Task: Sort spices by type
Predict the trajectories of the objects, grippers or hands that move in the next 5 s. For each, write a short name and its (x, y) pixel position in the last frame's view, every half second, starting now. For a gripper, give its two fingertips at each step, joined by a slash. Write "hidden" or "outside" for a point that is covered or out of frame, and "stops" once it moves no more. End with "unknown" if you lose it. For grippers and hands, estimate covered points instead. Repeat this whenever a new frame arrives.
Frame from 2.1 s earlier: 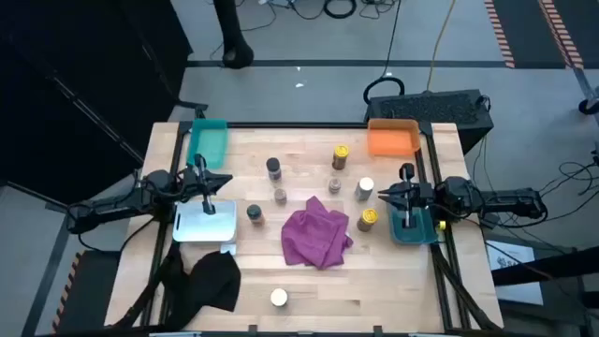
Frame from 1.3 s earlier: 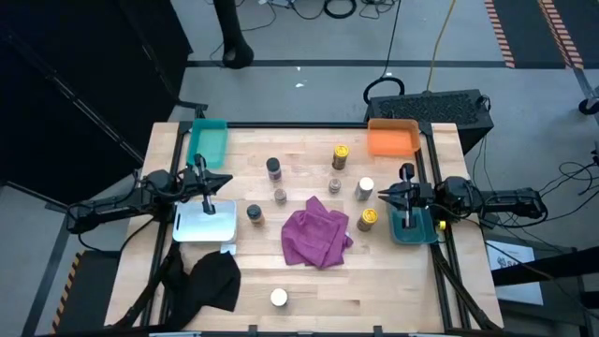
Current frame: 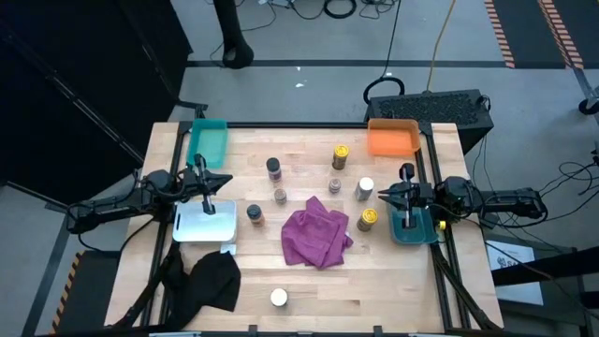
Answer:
robot's left gripper: (232, 178)/(232, 178) (232, 178)/(232, 178) (232, 178)/(232, 178) (232, 178)/(232, 178) (232, 178)/(232, 178) (232, 184)/(232, 184) (226, 186)/(226, 186) (251, 163)/(251, 164) (252, 160)/(252, 161) (251, 158)/(252, 158) (251, 155)/(251, 156)
robot's right gripper: (379, 196)/(379, 193) (379, 196)/(379, 193) (379, 196)/(379, 193) (379, 196)/(379, 193) (379, 196)/(379, 193) (379, 195)/(379, 193) (381, 178)/(381, 176) (368, 156)/(369, 154) (358, 148)/(359, 147) (363, 150)/(364, 148) (356, 137)/(358, 136)

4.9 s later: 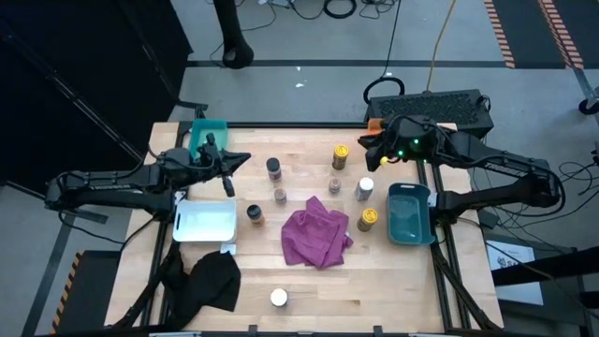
yellow-lidded dark spice jar: (340, 156) (340, 156) (340, 156) (340, 156) (340, 156) (340, 156) (340, 156) (344, 150) (391, 184) hidden hidden
robot's right gripper: (358, 140)/(359, 138) (346, 135)/(348, 134) (340, 139)/(342, 137) (341, 146)/(346, 141) (337, 146)/(350, 137) (334, 150)/(347, 141) (335, 155)/(346, 148) (340, 146)/(349, 139) (395, 177)/(406, 173) (402, 195)/(413, 191) (392, 193)/(402, 189)

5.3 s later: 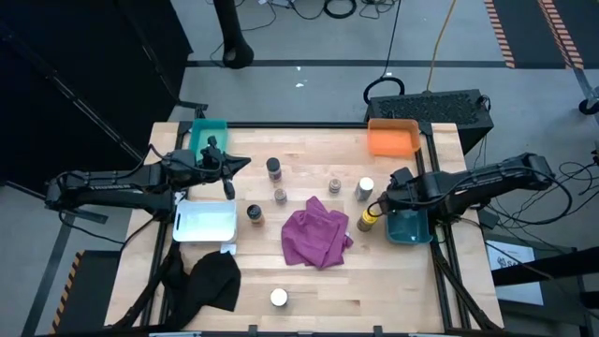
robot's right gripper: (389, 197)/(406, 190) (390, 186)/(401, 182) (392, 206)/(392, 206) (392, 206)/(392, 206) (391, 206)/(391, 206) (390, 210)/(390, 210) (389, 209)/(389, 209) (382, 224)/(382, 224) (415, 262)/(415, 262) (425, 251)/(425, 251) (428, 236)/(428, 236)

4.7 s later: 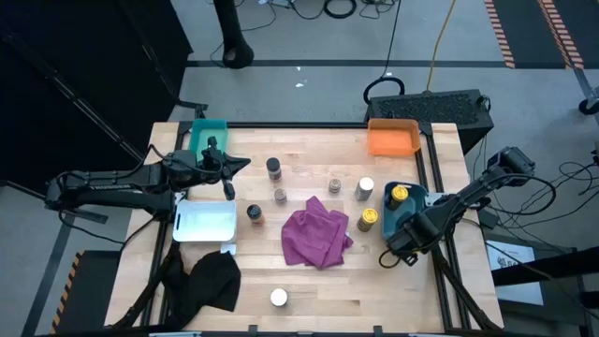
robot's left gripper: (250, 160)/(251, 161) (250, 160)/(251, 161) (251, 159)/(251, 160) (253, 167)/(253, 167) (257, 175)/(257, 175) (269, 166)/(269, 166) (264, 157)/(266, 164) (269, 148)/(274, 165) (271, 155)/(274, 172) stops
robot's right gripper: (427, 245)/(427, 245) (429, 241)/(429, 241) (367, 202)/(367, 202) (321, 170)/(321, 170) (353, 145)/(353, 145) (360, 141)/(360, 141) stops

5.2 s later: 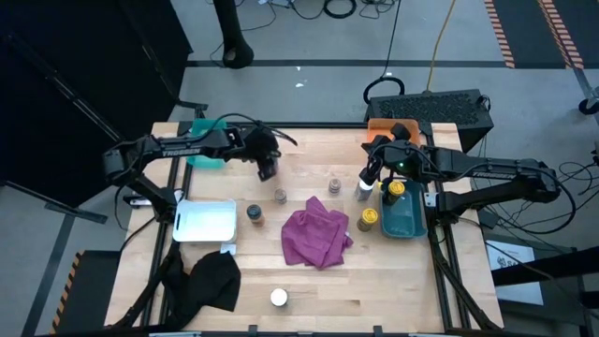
black-lidded spice jar: (271, 164) hidden hidden hidden hidden (213, 130) (214, 132) (213, 132) hidden (213, 132) (213, 132)
robot's left gripper: (269, 149)/(274, 160) (218, 109)/(229, 115) (203, 114)/(215, 118) (203, 114)/(214, 117) (202, 118)/(214, 120) (205, 122)/(216, 124) (205, 123)/(218, 125) (201, 113)/(215, 117) (241, 136)/(249, 147) (263, 178)/(261, 195) (254, 178)/(253, 195)
robot's right gripper: (362, 145)/(362, 145) (362, 146)/(362, 146) (361, 148)/(361, 148) (362, 148)/(362, 148) (362, 148)/(362, 148) (362, 148)/(362, 148) (362, 148)/(362, 148) (361, 147)/(361, 147) (357, 147)/(357, 147) (339, 165)/(340, 164) (334, 188)/(335, 177)

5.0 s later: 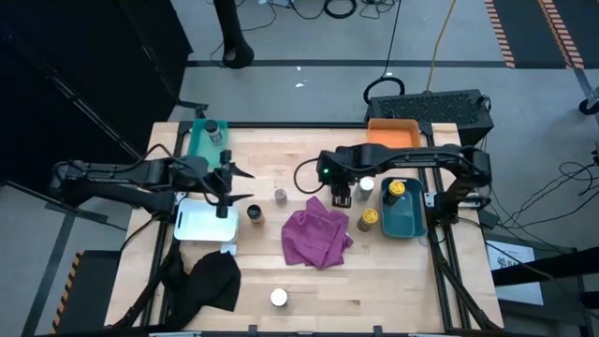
robot's right gripper: (334, 188)/(335, 177) (335, 187)/(338, 175) (334, 186)/(336, 178) (334, 184)/(335, 180) (332, 183)/(334, 178) (330, 186)/(334, 174) (329, 187)/(332, 177) (331, 182)/(334, 175) (355, 131)/(361, 125) (381, 125)/(389, 123) (377, 127)/(385, 125)

